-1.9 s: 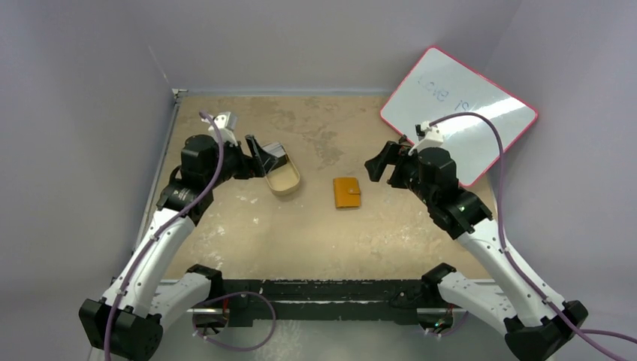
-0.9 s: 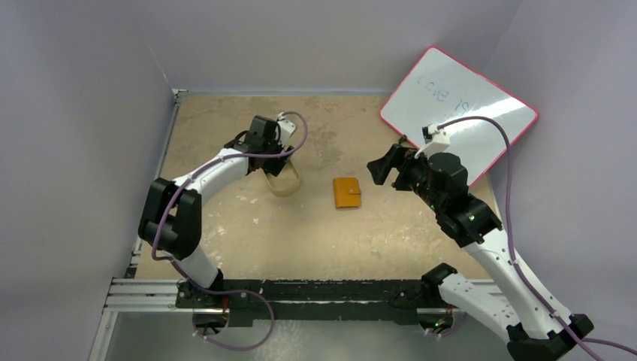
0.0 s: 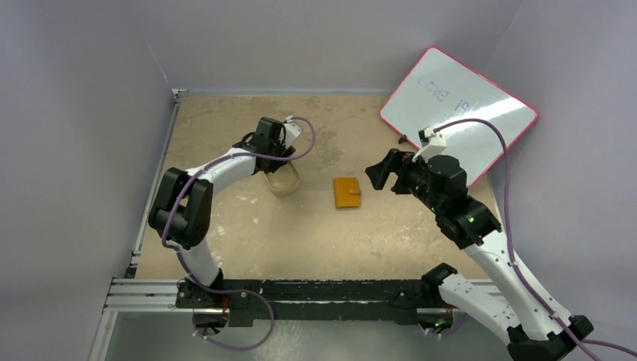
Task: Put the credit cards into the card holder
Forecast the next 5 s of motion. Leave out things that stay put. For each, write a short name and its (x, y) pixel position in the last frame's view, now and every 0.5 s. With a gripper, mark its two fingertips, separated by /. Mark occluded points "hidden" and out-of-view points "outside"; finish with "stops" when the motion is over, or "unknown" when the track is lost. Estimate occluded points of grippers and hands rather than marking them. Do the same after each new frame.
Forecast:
robot's left gripper: (259, 147)/(274, 161) (261, 148)/(275, 163) (261, 149)/(274, 165) (263, 150)/(274, 164) (267, 151)/(274, 161) (275, 153)/(277, 155) (288, 143)/(289, 143) (272, 158)/(283, 161) (280, 162)/(295, 165) (283, 177)/(297, 178) (284, 183)/(296, 184)
robot's right gripper: (368, 168)/(394, 169) (368, 168)/(394, 169) (368, 169)/(395, 170) (368, 169)/(394, 170) (368, 170)/(395, 170) (369, 170)/(395, 170) (357, 169)/(378, 171) (350, 172)/(372, 176) (351, 186)/(367, 188) (344, 188)/(353, 188) (352, 189)/(352, 189)

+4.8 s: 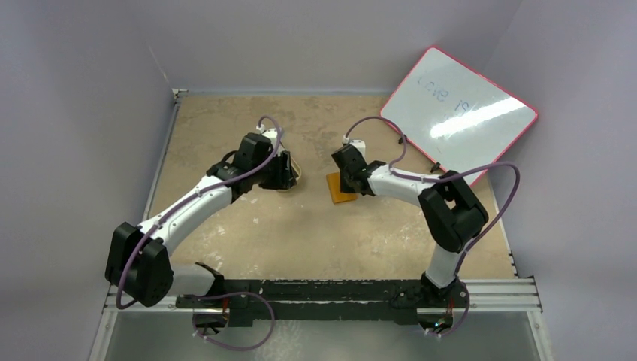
orange card holder: (341, 187) (340, 185) (339, 184) (339, 183) (339, 183) (338, 183) (332, 190) (314, 209) (309, 219) (317, 212) (334, 212)
robot's left gripper: (283, 182)/(296, 182) (284, 183)/(296, 183) (283, 185)/(295, 185) (279, 184)/(292, 184) (278, 186)/(291, 186) (277, 186)/(291, 185) (274, 186)/(288, 186) (281, 200)/(294, 199) (278, 200)/(291, 198) (279, 208)/(292, 206) (291, 208)/(304, 205)
robot's right gripper: (349, 186)/(349, 186) (346, 186)/(354, 185) (343, 183)/(346, 182) (345, 188)/(348, 187) (339, 181)/(347, 180) (345, 178)/(345, 178) (342, 187)/(342, 187) (324, 203)/(324, 203) (316, 201)/(316, 201) (345, 198)/(345, 198) (348, 202)/(348, 202)

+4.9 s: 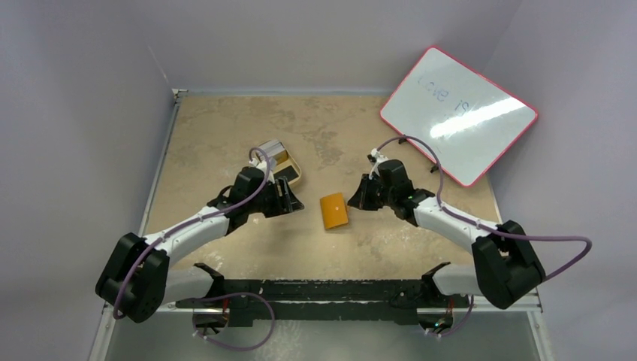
robot's left gripper: (290, 209)/(303, 206) (293, 206)/(305, 203) (298, 212)/(309, 209) (305, 217)/(316, 214) (310, 217)/(320, 214) (319, 215)/(323, 214) (324, 212)/(324, 212) (322, 222)/(322, 222) stops
robot's right gripper: (349, 202)/(349, 202) (337, 199)/(337, 199) (350, 202)/(350, 202) (361, 204)/(361, 204) (367, 206)/(367, 206) (368, 207)/(368, 207) (364, 195)/(374, 197) (326, 208)/(339, 208) (324, 214)/(337, 215) (326, 215)/(337, 216) (337, 216)/(351, 216)

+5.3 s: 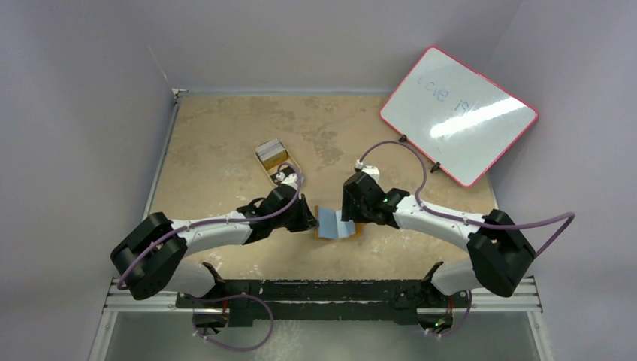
robot's left gripper: (317, 223)/(318, 223) (317, 223)/(318, 223) (316, 222)/(317, 222) (306, 214)/(311, 212) (258, 159)/(279, 158) (258, 146)/(279, 157) (258, 144)/(277, 157) (258, 146)/(275, 158) (263, 149)/(272, 155) stops
robot's right gripper: (344, 214)/(360, 215) (342, 203)/(351, 203) (326, 213)/(335, 214) (327, 222)/(341, 222) stops

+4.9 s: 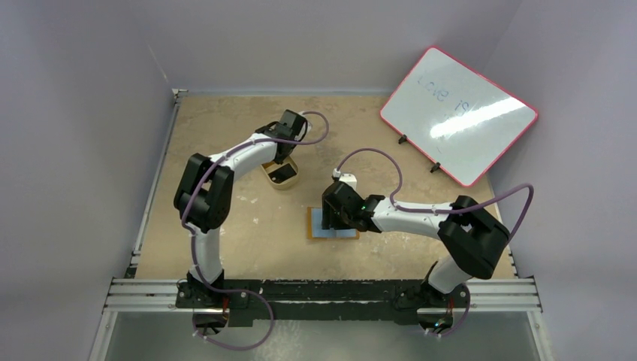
robot's left gripper: (267, 151)/(273, 156) (262, 150)/(274, 162) (264, 150)/(271, 156) (265, 150)/(271, 156) (264, 148)/(270, 155) (264, 148)/(269, 154) (267, 150)/(269, 152) (268, 153)/(269, 154) (267, 144)/(275, 150) (258, 143)/(270, 153) (258, 139)/(269, 148)

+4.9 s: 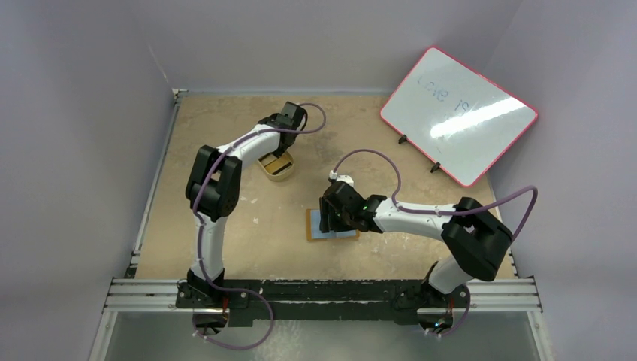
gold card with black stripe: (276, 162) (276, 162) (276, 162) (275, 161) (275, 161) (274, 160) (274, 160) (271, 157) (269, 155) (275, 158) (299, 172)
robot's left gripper: (258, 140)/(269, 150) (259, 138)/(270, 148) (259, 137)/(271, 147) (260, 139)/(270, 148) (261, 140)/(267, 146) (261, 141)/(266, 145) (261, 141)/(264, 144) (263, 142)/(264, 143) (266, 140)/(267, 141) (268, 138)/(269, 138) (294, 167)/(295, 167)
robot's right gripper: (321, 227)/(336, 226) (321, 228)/(336, 226) (321, 227)/(336, 226) (321, 227)/(337, 226) (321, 227)/(337, 226) (321, 228)/(337, 226) (321, 227)/(336, 225) (321, 227)/(336, 225) (321, 227)/(336, 225) (320, 225)/(335, 223) (330, 218)/(340, 219)

